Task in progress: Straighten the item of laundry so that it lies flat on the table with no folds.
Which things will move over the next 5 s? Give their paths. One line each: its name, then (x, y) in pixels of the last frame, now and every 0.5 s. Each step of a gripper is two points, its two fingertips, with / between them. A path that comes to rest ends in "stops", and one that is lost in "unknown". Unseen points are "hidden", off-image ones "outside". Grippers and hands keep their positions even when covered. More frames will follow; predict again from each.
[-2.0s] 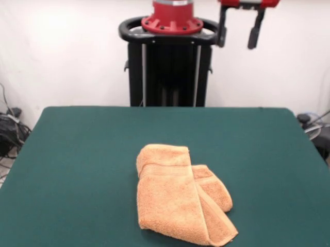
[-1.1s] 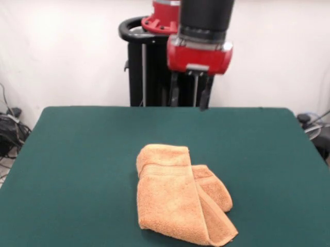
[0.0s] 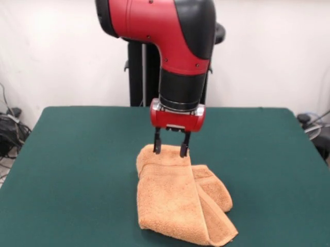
orange towel: (180, 196) (180, 196) (180, 196) (180, 197) (180, 198) (180, 197) (180, 197) (179, 198) (177, 199) (176, 200) (174, 200)
gripper: (180, 154)/(162, 152) (178, 157)/(160, 155) (188, 157)/(170, 156) (195, 152)/(178, 151) (197, 151)/(181, 150) (202, 152)/(186, 151) (206, 154)/(191, 154) (203, 162)/(186, 162) (195, 166)/(177, 166) (182, 171)/(165, 169) (165, 172)/(146, 170)

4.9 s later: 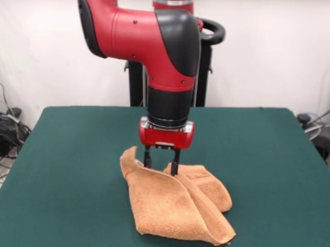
gripper: (173, 172)/(154, 171) (153, 173)/(134, 171) (145, 176)/(125, 174) (146, 175)/(125, 172) (172, 170)/(152, 169) (190, 165)/(171, 167) (194, 156)/(175, 159) (195, 154)/(177, 158) (187, 160)/(168, 164) (183, 167)/(165, 171) (183, 178)/(166, 181)

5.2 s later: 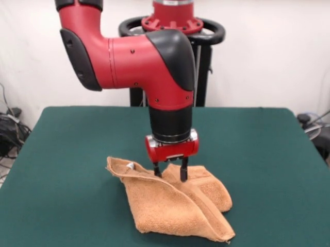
gripper: (187, 178)/(170, 182) (187, 179)/(170, 183) (180, 175)/(162, 178) (197, 168)/(180, 172) (209, 161)/(193, 166) (204, 162)/(188, 166) (196, 163)/(180, 166) (198, 174)/(182, 177) (197, 175)/(182, 178) (196, 175)/(181, 178) (185, 178)/(185, 178)

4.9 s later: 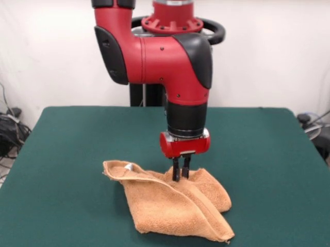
orange towel: (171, 201) (171, 201) (170, 200) (166, 178) (163, 178) stops
gripper: (190, 176)/(181, 178) (185, 178)/(185, 178) (184, 174)/(184, 174) (177, 139)/(177, 139) (175, 104)/(175, 104) (173, 95)/(173, 95) (175, 107)/(175, 107) (178, 130)/(178, 130) (174, 145)/(174, 145) (157, 159)/(157, 159) (152, 176)/(152, 176)

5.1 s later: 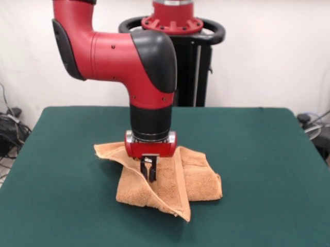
orange towel: (163, 178) (161, 179) (157, 179) (150, 181) (141, 184) (139, 184) (137, 184) (136, 184) (132, 187) (128, 190) (128, 190)
gripper: (153, 179)/(153, 179) (150, 183)/(150, 183) (147, 186)/(147, 186) (133, 190)/(133, 190) (117, 192)/(117, 192) (92, 193)/(92, 193) (81, 193)/(81, 193) (81, 196)/(81, 196) (66, 214)/(66, 214) (28, 235)/(28, 235) (33, 231)/(33, 231)

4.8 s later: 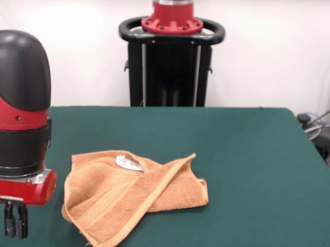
gripper: (23, 237)/(23, 237) (61, 211)/(61, 211) (88, 198)/(88, 198) (92, 198)/(92, 198) (124, 184)/(124, 184) (167, 172)/(167, 172) (169, 171)/(169, 171) (168, 168)/(149, 170) (174, 161)/(155, 162) (180, 146)/(163, 146) (178, 153)/(160, 152)

